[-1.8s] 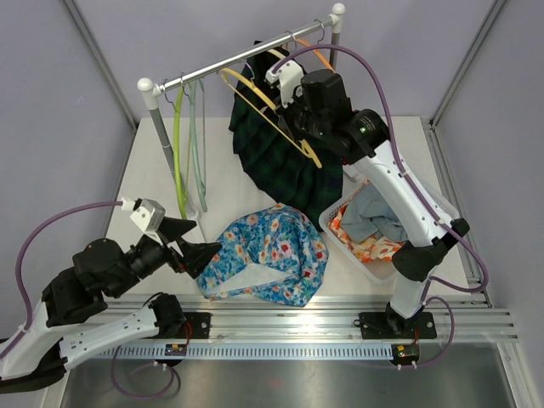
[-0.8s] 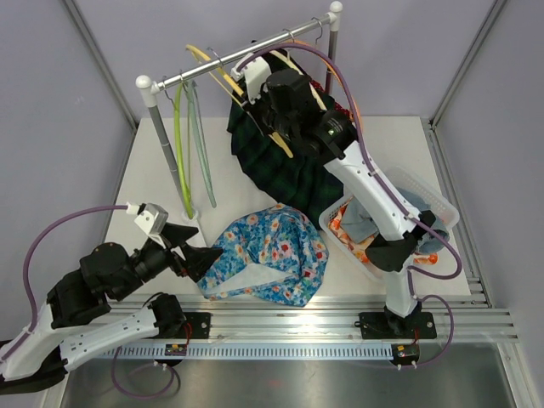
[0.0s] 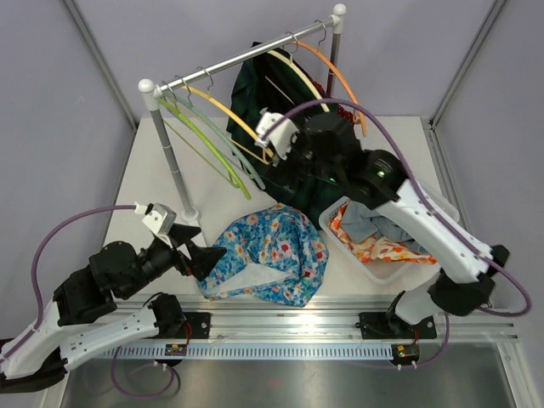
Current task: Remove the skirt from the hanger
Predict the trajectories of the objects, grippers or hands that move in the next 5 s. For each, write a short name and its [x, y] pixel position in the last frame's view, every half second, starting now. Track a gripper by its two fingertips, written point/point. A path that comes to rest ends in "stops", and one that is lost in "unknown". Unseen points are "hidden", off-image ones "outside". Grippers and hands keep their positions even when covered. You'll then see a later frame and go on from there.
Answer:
yellow hanger: [228, 124] [221, 122] [224, 122] [229, 125] [230, 132] [223, 136] [213, 137] [213, 134] [213, 137] [217, 138] [224, 137]
blue floral skirt: [268, 257] [268, 257] [268, 257] [281, 244] [354, 179] [404, 205] [388, 216] [378, 223] stops
lime green hanger: [204, 147] [183, 136] [195, 136] [191, 138] [199, 148] [193, 151] [185, 153] [185, 153] [188, 152] [187, 153] [192, 152]
pale teal hanger: [218, 141] [199, 132] [207, 132] [209, 139] [210, 143] [204, 145] [197, 146] [192, 146] [194, 146] [200, 146] [206, 145]
robot's left gripper: [201, 229]/[226, 248] [202, 231]/[227, 250] [201, 232]/[226, 251] [200, 232]/[225, 250] [195, 228]/[220, 246] [192, 226]/[217, 245] [192, 225]/[216, 245] [196, 224]/[221, 244] [202, 223]/[228, 242] [208, 222]/[233, 241] [210, 224]/[236, 242]
robot's right gripper: [274, 171]/[291, 137] [308, 243]/[305, 212] [291, 227]/[294, 213] [295, 202]/[295, 202] [389, 111]/[389, 111] [442, 132]/[442, 132] [399, 177]/[399, 177] [371, 235]/[371, 235] [362, 191]/[385, 164] [321, 97]/[338, 87] [304, 94]/[315, 87]

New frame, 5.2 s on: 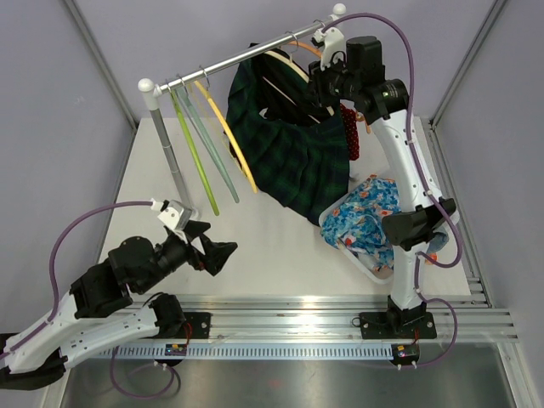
blue floral skirt: [378, 223] [378, 223] [378, 223] [378, 223] [379, 223] [382, 225] [385, 226] [387, 227] [391, 229] stops
dark green plaid skirt: [288, 139] [290, 135] [290, 139] [294, 166] [302, 203] [305, 224] [303, 223] [299, 219] [298, 231] [280, 236] [280, 240]
cream hanger: [294, 83] [293, 82] [291, 90] [294, 133] [301, 190] [303, 222] [301, 230] [300, 232] [298, 231] [287, 233] [283, 235]
robot's left gripper: [210, 225]/[236, 243] [211, 225]/[237, 243] [213, 226]/[239, 243] [216, 228]/[244, 238] [235, 242]/[257, 246] [246, 236]/[265, 237] [250, 233]/[251, 233] [225, 229]/[225, 229] [222, 234]/[222, 234] [188, 231]/[189, 231] [226, 226]/[227, 226]
robot's right gripper: [303, 95]/[309, 92] [303, 93]/[305, 91] [302, 87]/[304, 85] [310, 142]/[312, 140] [325, 205]/[326, 203] [326, 229]/[327, 226] [326, 236]/[327, 233] [340, 234]/[340, 231] [345, 234]/[346, 230] [322, 233]/[322, 230] [315, 245]/[315, 242]

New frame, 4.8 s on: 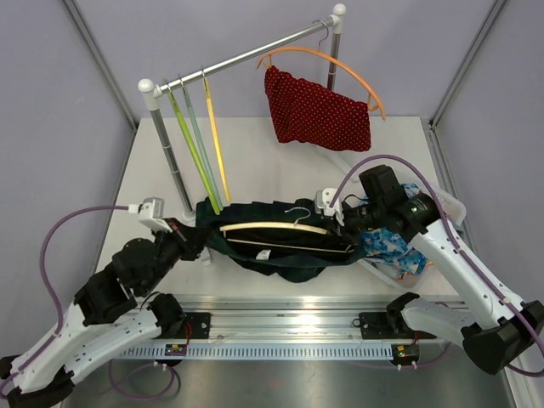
dark green plaid skirt: [280, 238] [280, 242] [271, 244] [262, 249] [257, 255] [253, 260] [257, 258] stops
cream hanger: [286, 235] [276, 235] [266, 237] [270, 232] [277, 230] [272, 228] [264, 218] [275, 202] [298, 177] [304, 146] [300, 165]
robot's left gripper: [210, 228]/[211, 228] [230, 227]/[230, 227] [227, 231]/[227, 231] [220, 224]/[220, 224] [184, 232]/[184, 232] [164, 239]/[165, 239] [164, 239]/[164, 239] [166, 240]/[167, 240] [162, 235]/[162, 235] [220, 217]/[220, 218] [203, 216]/[228, 232]
robot's right gripper: [321, 240]/[321, 237] [310, 239]/[310, 236] [290, 238]/[290, 235] [295, 236]/[295, 233] [316, 236]/[316, 233] [319, 229]/[319, 225] [326, 216]/[326, 212] [328, 211]/[329, 207] [334, 200]/[335, 196] [320, 164]/[321, 162] [343, 172]/[345, 169]

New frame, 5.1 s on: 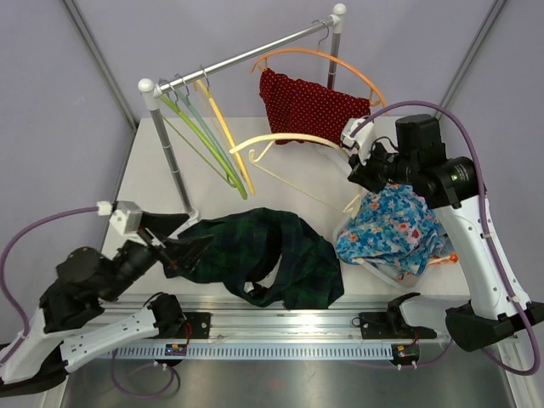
cream hanger: [299, 167] [301, 239] [288, 247] [278, 246] [267, 249] [265, 254] [267, 257] [328, 231] [338, 193] [289, 111] [260, 109]
robot's left gripper: [189, 215]/[213, 235] [212, 195]/[234, 221] [263, 221]/[280, 241] [264, 242]/[266, 245] [252, 251]/[254, 254] [242, 259]/[243, 262] [236, 262]/[237, 266] [190, 216]/[212, 252] [194, 221]/[217, 253] [199, 227]/[222, 255] [204, 229]/[226, 256]
robot's right gripper: [349, 177]/[351, 174] [351, 212]/[351, 209] [334, 208]/[334, 204] [332, 214]/[332, 211] [323, 246]/[320, 219] [325, 256]/[319, 230] [321, 259]/[319, 255] [359, 243]/[360, 240] [363, 214]/[364, 211] [309, 131]/[311, 128] [273, 128]/[276, 125]

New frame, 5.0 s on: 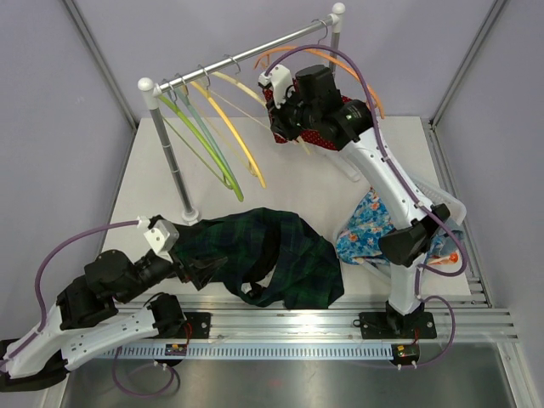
dark green plaid skirt: [259, 257] [259, 257] [259, 257] [260, 258] [293, 238] [359, 193] [403, 169] [451, 170] [426, 196] [402, 226] [395, 240]
cream hanger: [258, 110] [245, 115] [248, 117] [252, 121] [244, 126] [240, 128] stops
robot's left gripper: [204, 229]/[227, 256] [201, 230]/[223, 257] [200, 231]/[223, 257] [202, 231]/[224, 257] [200, 230]/[222, 256] [196, 228]/[219, 253] [193, 227]/[217, 252] [192, 227]/[216, 251] [191, 227]/[216, 251] [190, 228]/[214, 252] [186, 229]/[209, 253]
robot's right gripper: [272, 129]/[274, 127] [291, 166]/[308, 135] [317, 267]/[311, 236] [283, 262]/[283, 260] [320, 186]/[320, 186] [383, 107]/[383, 107] [482, 62]/[482, 62] outside [477, 108]/[477, 108] [396, 193]/[396, 193] [384, 233]/[384, 233]

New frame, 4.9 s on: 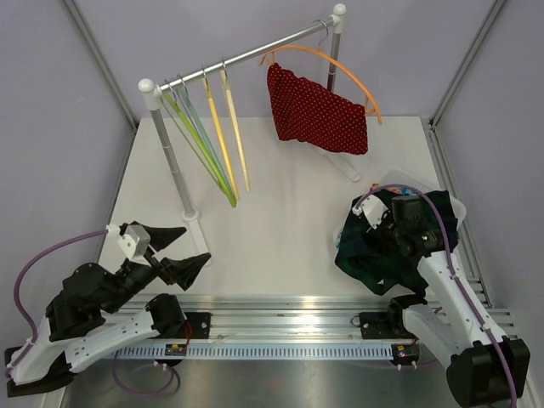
orange hanger: [322, 74] [322, 74] [322, 74] [322, 74] [322, 76] [318, 66] [318, 100] [314, 120] [309, 143] [304, 165] [314, 165]
red polka-dot skirt: [314, 112] [314, 112] [314, 112] [314, 112] [314, 115] [306, 112] [313, 142] [307, 163] [304, 185] [302, 205] [304, 206]
robot's left gripper: [186, 229]/[209, 253] [191, 231]/[215, 253] [194, 231]/[217, 251] [195, 232]/[218, 252] [199, 233]/[222, 252] [205, 228]/[230, 249] [239, 219]/[264, 243] [258, 208]/[284, 231] [270, 215]/[295, 235] [284, 212]/[300, 224] [290, 218]/[290, 218]
robot's right gripper: [385, 234]/[385, 234] [385, 204]/[410, 177] [351, 105]/[379, 91] [342, 89]/[357, 79] [342, 90]/[344, 88] [338, 76]/[340, 75] [343, 115]/[345, 114] [339, 132]/[341, 131] [335, 163]/[336, 162] [333, 176]/[334, 175] [339, 175]/[340, 174]

